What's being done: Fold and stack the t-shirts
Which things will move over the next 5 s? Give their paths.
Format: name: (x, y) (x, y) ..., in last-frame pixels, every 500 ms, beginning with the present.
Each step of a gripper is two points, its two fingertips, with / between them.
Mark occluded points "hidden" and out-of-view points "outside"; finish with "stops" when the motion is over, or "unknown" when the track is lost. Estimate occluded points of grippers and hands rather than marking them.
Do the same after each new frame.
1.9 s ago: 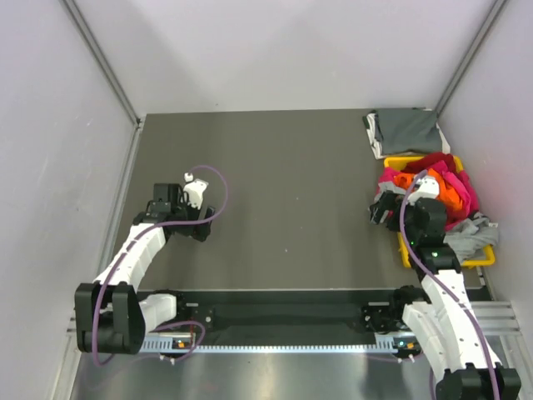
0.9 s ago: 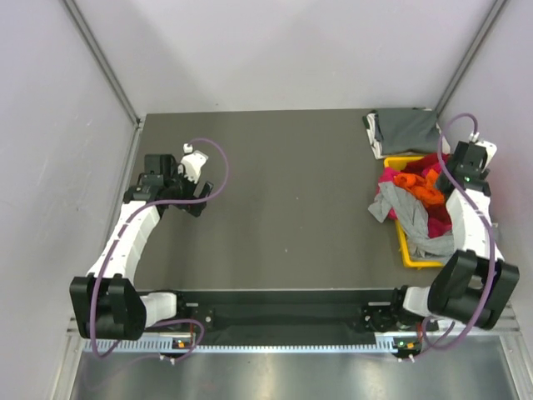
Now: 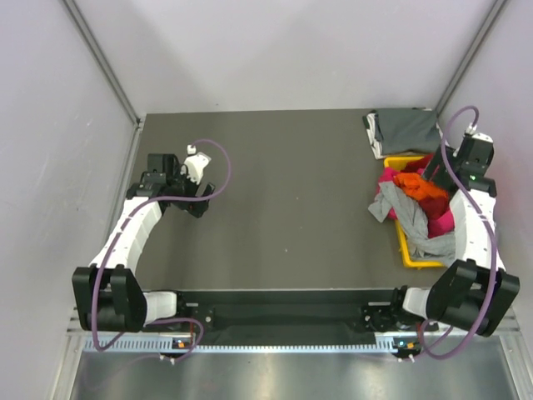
pink t-shirt: (440, 195) (439, 195) (442, 188) (458, 170) (428, 146) (328, 175) (286, 213) (285, 215) (285, 215) (284, 219) (279, 217)
light gray t-shirt: (433, 228) (433, 228) (429, 227) (422, 227) (414, 227) (390, 243) (385, 246) (385, 246) (394, 222) (454, 215) (458, 220)
orange t-shirt: (422, 186) (421, 184) (418, 178) (422, 173) (427, 175) stops
dark red t-shirt: (436, 184) (436, 184) (435, 177) (440, 170) (441, 177) (437, 184) stops
robot's left gripper: (185, 193)/(207, 207) (186, 194)/(208, 209) (186, 195)/(207, 209) (185, 194)/(206, 209) (183, 191)/(206, 205) (178, 181)/(203, 192) (190, 180)/(212, 191) (252, 186)/(265, 199) (245, 196)/(245, 196) (232, 203)/(232, 203) (206, 184)/(220, 194)
robot's right gripper: (429, 174)/(451, 184) (434, 168)/(455, 176) (458, 162)/(458, 162) outside (460, 32)/(460, 32) (288, 54)/(288, 54) (307, 168)/(337, 164) (328, 255)/(353, 254) (363, 196)/(363, 196) (469, 153)/(493, 170) (338, 187)/(369, 182)

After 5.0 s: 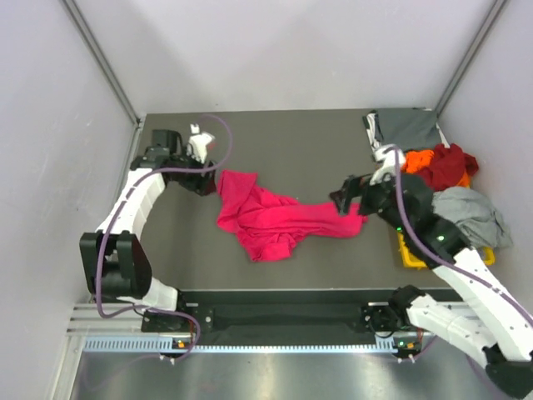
pink t-shirt: (278, 217) (278, 217) (278, 217) (287, 216) (296, 218) (299, 219) (302, 218) (303, 213) (304, 212) (293, 201) (283, 188)
robot's left gripper: (202, 181)/(217, 190) (210, 174)/(225, 180) (231, 172)/(245, 180) (242, 175)/(254, 183) (247, 176)/(256, 187) (256, 191)/(263, 204) (249, 195)/(249, 195) (175, 136)/(175, 136) (206, 197)/(206, 197) (231, 173)/(231, 174) (214, 165)/(225, 170)
robot's right gripper: (330, 193)/(359, 186) (256, 264)/(271, 245) (257, 256)/(257, 256) (330, 231)/(330, 231) (365, 221)/(365, 221) (363, 221)/(363, 221) (366, 189)/(367, 189) (412, 146)/(412, 146) (386, 145)/(387, 145) (317, 99)/(318, 99) (325, 149)/(350, 150)

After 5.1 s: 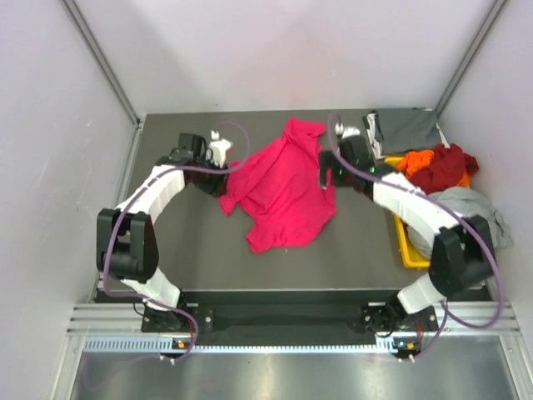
pink t-shirt: (283, 188) (283, 188) (278, 193) (267, 204) (268, 199) (268, 199) (268, 199) (269, 198) (275, 199) (269, 199) (260, 160)
robot's left gripper: (216, 186)/(227, 193) (217, 208)/(229, 219) (219, 206)/(219, 206) (170, 176)/(170, 176) (185, 153)/(193, 156) (184, 181)/(195, 191) (191, 212)/(198, 228) (190, 219)/(190, 219) (158, 183)/(158, 183) (147, 182)/(147, 182) (154, 108)/(154, 108)
robot's right gripper: (321, 179)/(345, 178) (317, 227)/(334, 228) (321, 221)/(321, 221) (361, 195)/(361, 195) (345, 167)/(354, 168) (349, 194)/(369, 196) (343, 232)/(356, 233) (347, 227)/(347, 227) (387, 194)/(387, 194) (386, 178)/(387, 178) (354, 81)/(355, 81)

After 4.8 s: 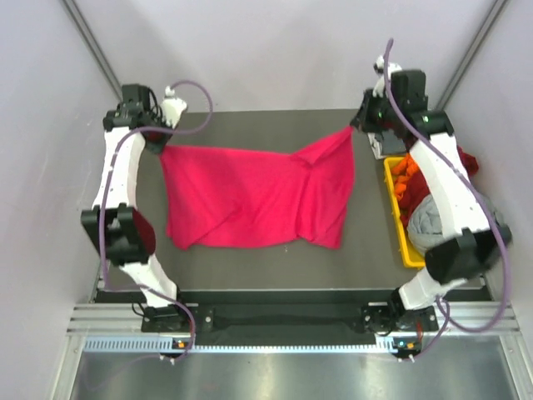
pink t-shirt: (257, 193) (268, 91) (265, 162) (261, 190) (257, 203) (257, 203) (257, 203) (258, 203) (262, 200) (265, 197) (265, 197)
robot's left gripper: (161, 149)/(161, 149) (133, 63)/(133, 63) (175, 186)/(175, 186) (174, 239)/(174, 239) (164, 219)/(174, 238) (165, 156)/(184, 162) (161, 157)/(180, 158) (182, 154)/(182, 154) (184, 147)/(184, 147) (177, 137)/(192, 138) (175, 184)/(188, 193)
robot's right gripper: (352, 123)/(352, 123) (395, 36)/(395, 36) (361, 192)/(361, 192) (350, 254)/(350, 254) (345, 227)/(363, 231) (324, 140)/(342, 139) (313, 143)/(317, 143) (335, 152)/(335, 152) (353, 155)/(353, 155) (351, 142)/(367, 147) (347, 187)/(367, 190)

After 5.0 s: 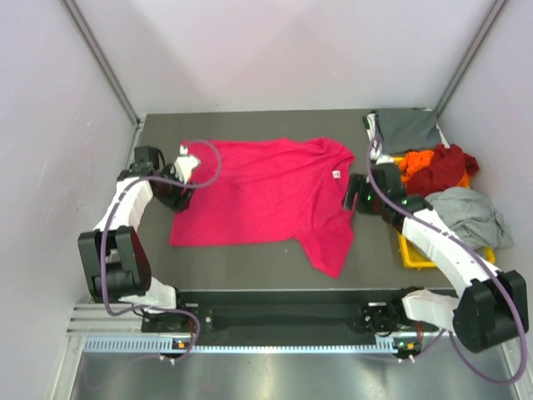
pink t-shirt: (265, 197) (265, 197) (265, 195) (265, 184) (266, 175) (266, 172) (266, 172) (266, 172) (266, 172) (269, 201) (267, 212)
robot's left gripper: (176, 196)/(189, 207) (180, 232)/(191, 251) (190, 230)/(190, 230) (187, 217)/(187, 217) (191, 193)/(191, 193) (190, 187)/(191, 188) (176, 156)/(188, 162) (182, 195)/(191, 204) (189, 192)/(189, 192) (178, 228)/(178, 228) (171, 226)/(179, 242)
robot's right gripper: (344, 202)/(364, 205) (339, 259)/(353, 262) (336, 256)/(336, 256) (345, 210)/(345, 210) (339, 173)/(339, 173) (341, 168)/(341, 168) (352, 170)/(365, 172) (342, 202)/(356, 205) (346, 205)/(346, 205) (359, 242)/(360, 242) (358, 229)/(374, 235)

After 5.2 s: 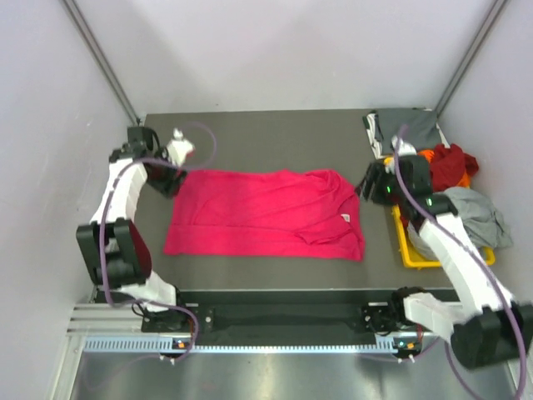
pink t-shirt: (266, 215) (266, 215) (266, 215) (266, 215) (266, 222) (266, 227) (266, 227) (266, 226) (266, 223) (264, 214) (265, 225)
robot's left gripper: (164, 183)/(178, 195) (174, 168)/(189, 171) (179, 170)/(190, 171) (188, 180)/(188, 180) (177, 190)/(177, 190) (173, 210)/(173, 210) (175, 206)/(175, 206) (175, 206)/(175, 206) (175, 191)/(175, 191) (175, 167)/(175, 167) (169, 204)/(169, 204)
robot's right gripper: (356, 190)/(372, 194) (322, 156)/(332, 154) (315, 175)/(320, 173) (325, 170)/(325, 170) (343, 205)/(343, 205) (348, 228)/(348, 228) (339, 209)/(344, 209) (332, 218)/(333, 218) (337, 201)/(337, 201) (342, 166)/(342, 166) (342, 223)/(342, 223)

